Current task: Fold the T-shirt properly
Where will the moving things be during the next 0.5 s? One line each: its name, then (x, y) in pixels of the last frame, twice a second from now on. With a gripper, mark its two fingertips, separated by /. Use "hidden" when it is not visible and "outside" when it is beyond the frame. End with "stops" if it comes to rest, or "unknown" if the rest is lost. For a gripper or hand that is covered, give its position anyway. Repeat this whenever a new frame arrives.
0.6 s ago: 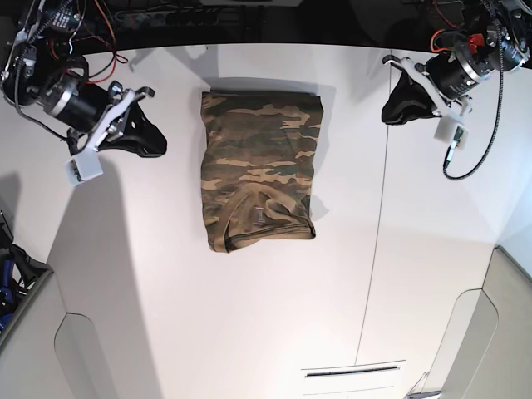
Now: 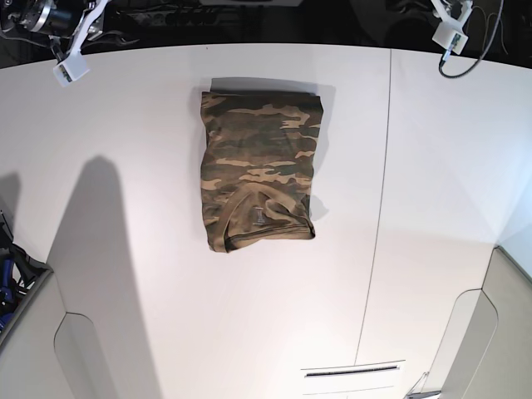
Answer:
robot's left gripper: (387, 7)/(383, 5) outside
robot's right gripper: (136, 34)/(136, 34) outside

